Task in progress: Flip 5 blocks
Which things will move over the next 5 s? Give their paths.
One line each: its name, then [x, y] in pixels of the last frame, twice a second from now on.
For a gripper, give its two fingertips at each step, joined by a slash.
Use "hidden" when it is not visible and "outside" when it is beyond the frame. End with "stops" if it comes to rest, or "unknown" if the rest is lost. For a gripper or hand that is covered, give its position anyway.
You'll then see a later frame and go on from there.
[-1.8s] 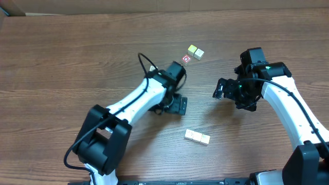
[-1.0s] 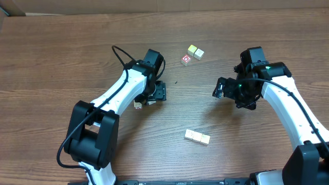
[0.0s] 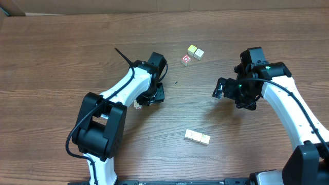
wooden block with hammer picture: [152, 100] [152, 100] hidden hidden hidden hidden hidden hidden hidden hidden [178, 131]
robot's left gripper: [148, 102]/[158, 101] [150, 102]/[153, 101] [162, 109]/[165, 110] [173, 124]/[176, 125] [175, 130]/[178, 131] [177, 131]/[180, 131] [176, 133]/[179, 134] [175, 133]/[181, 135] [176, 132]/[184, 134] [174, 129]/[182, 132] [173, 121]/[174, 121]

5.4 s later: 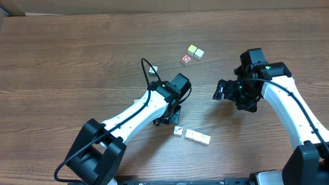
robot's left gripper: [165, 119]/[165, 119] [170, 127]/[170, 128] [175, 131]/[175, 131] [177, 130]/[177, 130] [162, 115]/[175, 117] [129, 105]/[144, 102] [129, 108]/[144, 106] [134, 106]/[143, 104] [137, 106]/[142, 105] [147, 111]/[150, 111] [172, 125]/[175, 126]

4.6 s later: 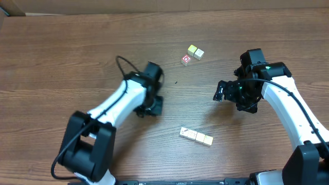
robot's left gripper: [153, 113]/[156, 114] [173, 124]/[176, 125] [169, 129]/[172, 130] [171, 132]/[174, 133] [173, 131]/[175, 132] [173, 130]/[177, 131] [171, 129]/[178, 132] [170, 128]/[178, 131] [170, 126]/[179, 129] [170, 121]/[171, 121] [164, 116]/[164, 116]

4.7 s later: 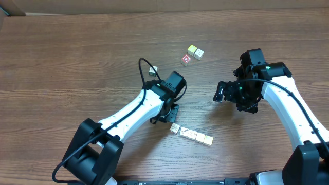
robot's left gripper: [164, 117]/[164, 117] [163, 121]/[164, 121] [169, 125]/[169, 125] [172, 127]/[172, 127] [170, 128]/[170, 128] [169, 128]/[170, 129] [168, 129]/[170, 129] [167, 129]/[170, 130] [166, 129]/[170, 131] [168, 130]/[168, 130] [168, 129]/[168, 129]
robot's right gripper: [215, 99]/[238, 107] [215, 100]/[238, 108] [215, 100]/[238, 108] [215, 100]/[238, 108] [231, 114]/[238, 117] [230, 133]/[235, 135] [222, 141]/[224, 142] [220, 147]/[220, 148] [217, 148]/[218, 148] [214, 143]/[215, 143] [214, 143]/[215, 143]

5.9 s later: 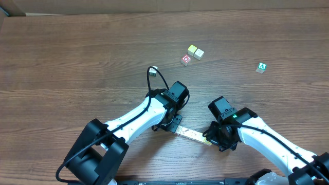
wooden block with yellow face: [208, 140] [208, 140] [207, 140] [205, 141] [204, 141] [203, 141] [202, 142] [200, 142] [200, 143] [199, 144] [198, 145]
pale wooden block: [199, 137] [199, 137] [199, 137] [197, 138] [196, 138] [196, 138] [195, 138] [193, 138] [193, 139] stops
pale wooden block with picture: [192, 135] [192, 135] [191, 135] [190, 135] [189, 135] [188, 135] [187, 135] [186, 135] stops
robot's right gripper: [214, 142]/[215, 142] [214, 142]/[214, 143] [213, 144]/[214, 144] [210, 145]/[210, 145] [209, 145]/[209, 145] [207, 145]/[207, 145] [206, 146]/[206, 146] [204, 148]/[204, 148] [203, 148]/[203, 149] [202, 149]/[203, 150] [201, 152]/[201, 152]

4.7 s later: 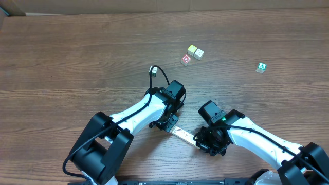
wooden block with yellow face: [199, 144] [198, 145] [197, 146] [197, 147] [195, 148] [193, 149] [191, 150] hidden hidden hidden hidden
pale wooden block: [192, 140] [191, 141] [191, 141] [190, 141] [189, 142] [187, 143] [186, 144] stops
pale wooden block with picture: [185, 136] [184, 136] [184, 136] [184, 136] [183, 137] [182, 138] [181, 138] stops
robot's left gripper: [164, 125]/[164, 125] [164, 125]/[164, 125] [165, 123]/[165, 123] [165, 124]/[165, 124] [165, 124]/[165, 124] [165, 123]/[165, 123] [165, 122]/[165, 122] [166, 121]/[166, 121] [166, 120]/[166, 120] stops
robot's right gripper: [202, 150]/[202, 150] [200, 152]/[201, 152] [200, 152]/[200, 152] [199, 153]/[199, 153] [197, 156]/[197, 156] [195, 157]/[195, 157] [194, 158]/[194, 158] [192, 159]/[192, 159] [191, 159]/[191, 159] stops

